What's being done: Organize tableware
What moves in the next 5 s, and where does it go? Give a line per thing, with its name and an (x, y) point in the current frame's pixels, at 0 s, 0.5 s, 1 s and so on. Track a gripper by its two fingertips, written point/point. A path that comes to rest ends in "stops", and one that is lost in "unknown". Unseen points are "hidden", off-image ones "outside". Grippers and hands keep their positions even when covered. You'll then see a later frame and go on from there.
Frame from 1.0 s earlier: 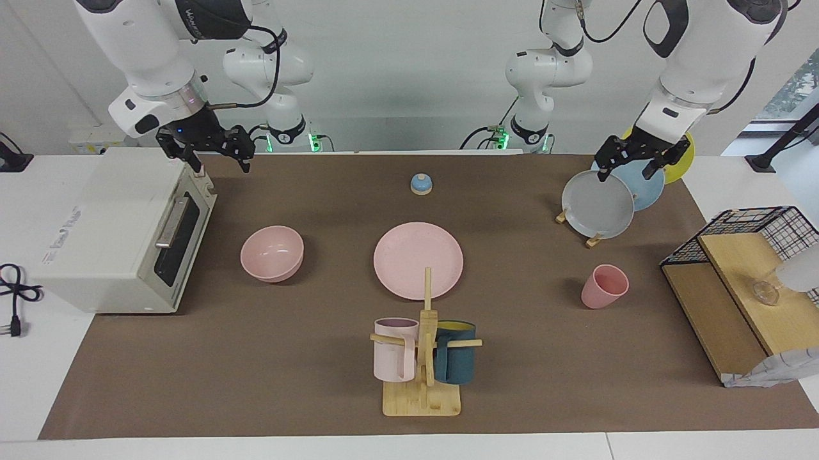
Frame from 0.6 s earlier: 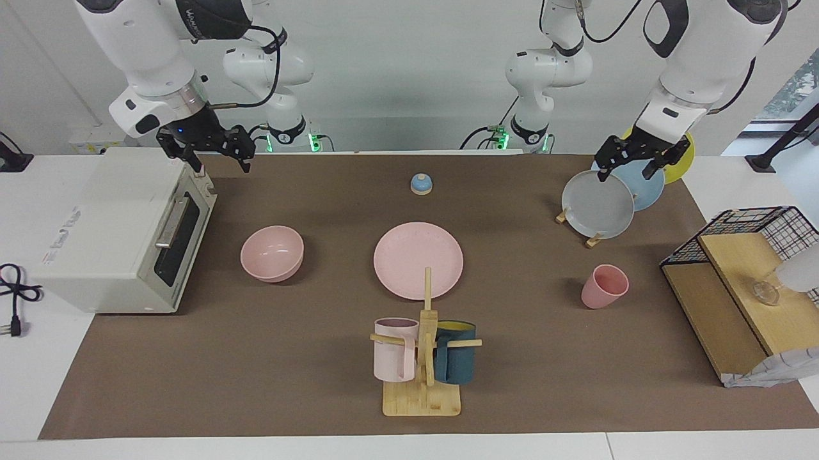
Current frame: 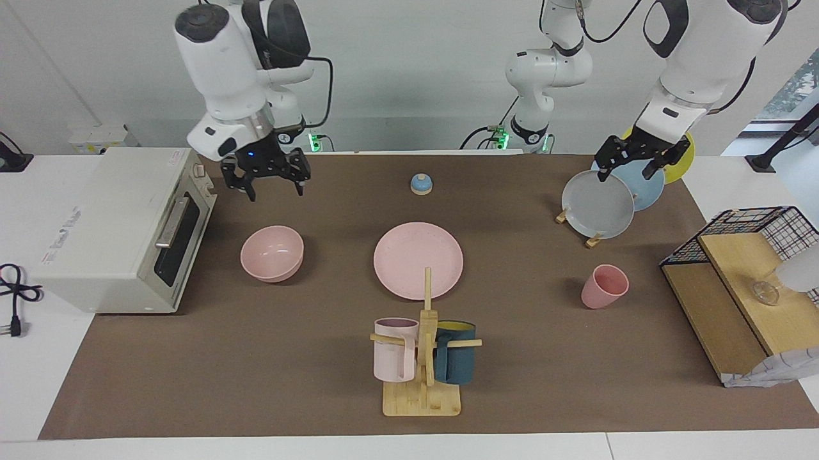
pink bowl: (271, 253) (271, 253) (271, 253) (272, 251) (343, 228) (409, 229) (418, 249) stops
pink cup: (604, 286) (604, 286) (604, 286) (604, 286) (604, 286) (604, 286) (604, 286) (604, 286) (604, 286) (610, 285) (516, 242)
robot's left gripper: (604, 179)/(646, 177) (604, 179)/(646, 177) (604, 179)/(646, 177) (604, 179)/(646, 177) (605, 186)/(647, 184) (593, 277)/(631, 274) (587, 287)/(623, 282) (579, 290)/(612, 283) (589, 290)/(600, 288) (594, 272)/(596, 272) (473, 226)/(475, 225)
robot's right gripper: (255, 198)/(298, 193) (287, 242)/(324, 238) (294, 246)/(311, 245) (301, 247)/(303, 246) (346, 231)/(348, 231) (452, 237)/(454, 237) (442, 251)/(444, 251) (445, 248)/(448, 248) (428, 247)/(458, 247) (294, 195)/(339, 197) (250, 168)/(295, 170)

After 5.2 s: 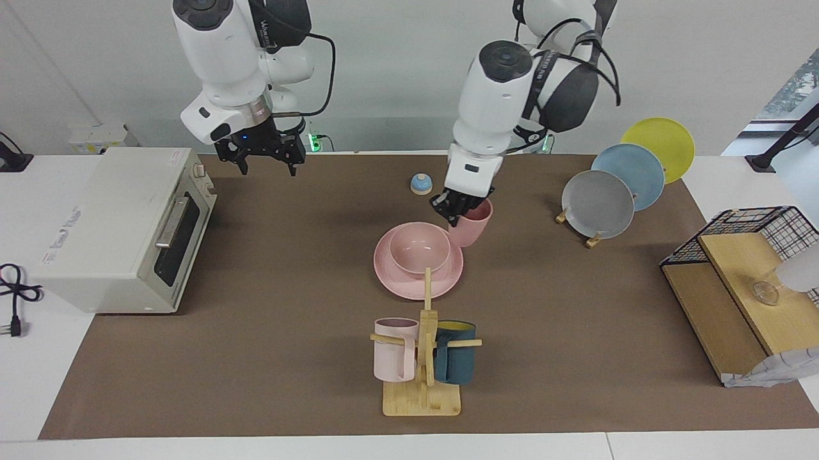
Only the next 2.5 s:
pink cup: (471, 222) (426, 238) (421, 242) stops
robot's left gripper: (430, 229)/(431, 228) (409, 243)/(410, 242) (404, 250)/(406, 249) (405, 254)/(414, 249) (492, 225)/(525, 208) (601, 179)/(641, 170)
robot's right gripper: (232, 174)/(277, 174) (217, 176)/(262, 176) (211, 176)/(256, 177) (204, 175)/(249, 176) (199, 172)/(245, 173) (199, 171)/(245, 171)

